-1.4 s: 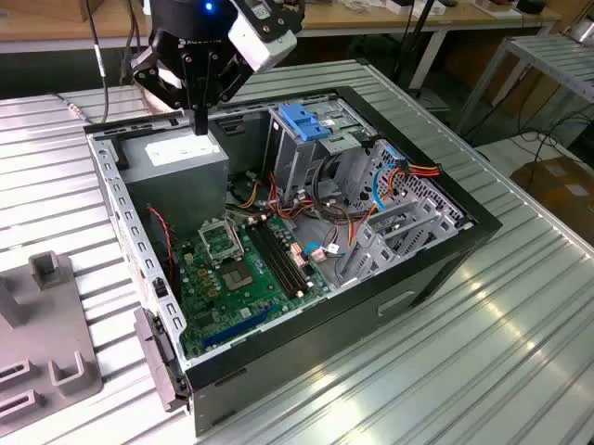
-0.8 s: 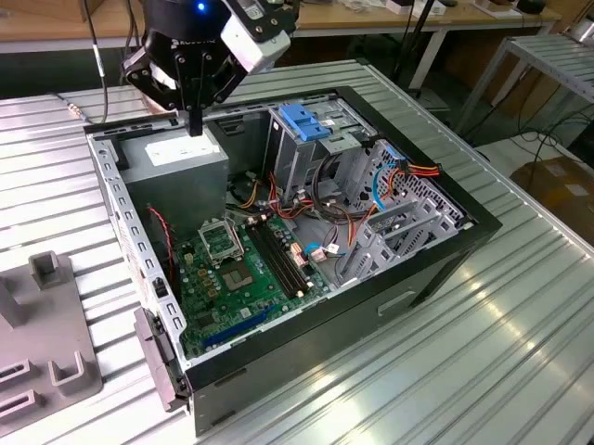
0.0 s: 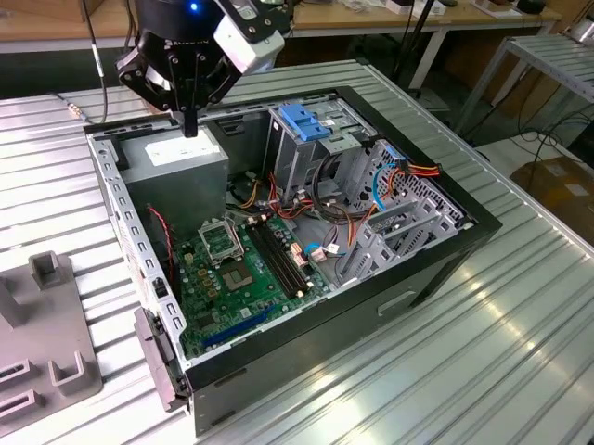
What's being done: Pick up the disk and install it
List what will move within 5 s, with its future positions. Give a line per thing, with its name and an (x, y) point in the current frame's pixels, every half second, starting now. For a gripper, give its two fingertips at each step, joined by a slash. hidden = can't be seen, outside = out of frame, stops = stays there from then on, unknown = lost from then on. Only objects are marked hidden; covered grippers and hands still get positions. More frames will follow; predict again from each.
gripper: (190, 135)/(190, 135) (187, 136)/(187, 136) (183, 137)/(183, 137) (179, 138)/(178, 138) (174, 139)/(173, 139) (167, 140)/(167, 140) (148, 144)/(148, 144) (130, 148)/(129, 148) (117, 150)/(117, 150) (100, 154)/(100, 154) (84, 158)/(84, 158)

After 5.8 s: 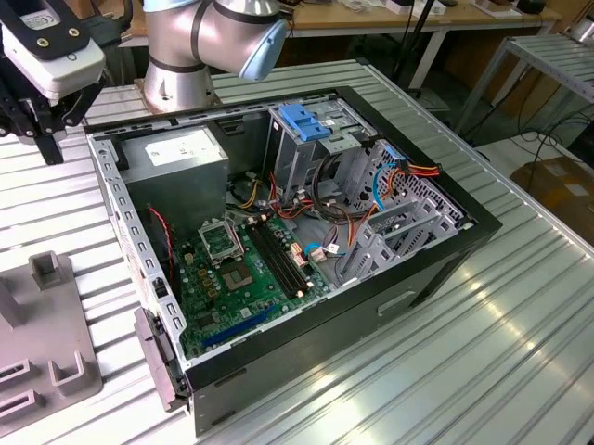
gripper: (60, 163)/(59, 163) (51, 165)/(50, 165) (50, 165)/(50, 165) (50, 165)/(50, 165) (34, 169)/(34, 169) (13, 173)/(13, 173) outside outside outside outside outside

